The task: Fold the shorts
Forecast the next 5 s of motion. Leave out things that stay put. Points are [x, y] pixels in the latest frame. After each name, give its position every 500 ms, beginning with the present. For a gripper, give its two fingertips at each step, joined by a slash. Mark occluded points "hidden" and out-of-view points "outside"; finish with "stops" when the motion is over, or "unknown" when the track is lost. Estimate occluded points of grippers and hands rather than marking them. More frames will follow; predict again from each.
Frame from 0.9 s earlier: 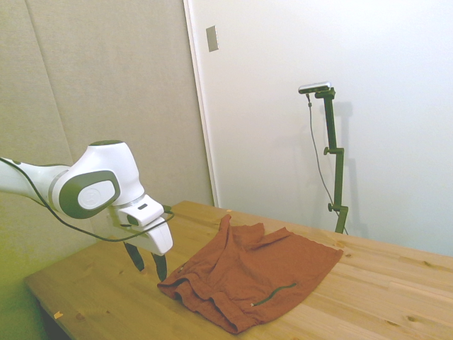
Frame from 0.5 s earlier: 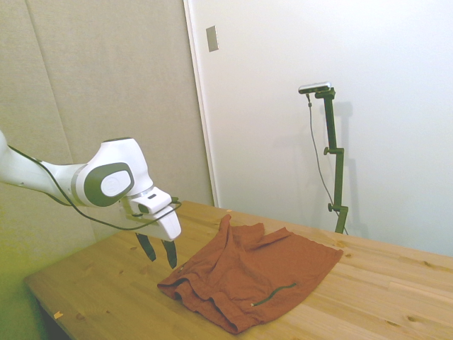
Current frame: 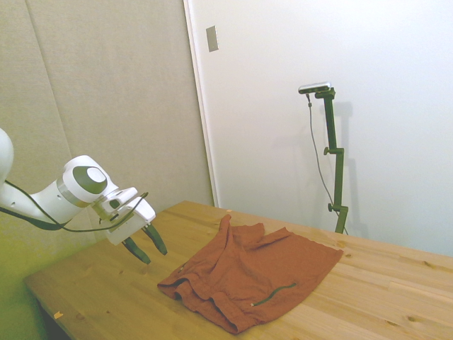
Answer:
rust-orange shorts: [249, 273] [249, 273] [249, 273] [250, 273] [250, 273] [250, 273] [247, 274] [242, 274] [240, 274] [249, 278] [253, 280]
gripper: [165, 252]/[149, 260] [160, 264]/[146, 275] [170, 272]/[156, 285] [177, 273]/[163, 285] [175, 277]/[164, 285] [171, 283]/[165, 287] [167, 284]/[167, 285] [146, 276]/[146, 276] [159, 259]/[159, 259] [201, 268]/[201, 268] [221, 311]/[221, 311]

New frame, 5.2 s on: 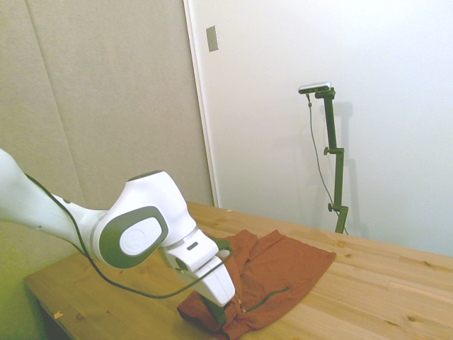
gripper: [222, 325]/[222, 325] [228, 332]/[221, 327] [226, 316]/[209, 306] [213, 259]/[193, 260] [201, 244]/[184, 253] [201, 239]/[184, 248] [218, 240]/[203, 250] [219, 241]/[204, 251] [213, 247]/[205, 252] [213, 248]/[212, 248] [262, 220]/[262, 220]

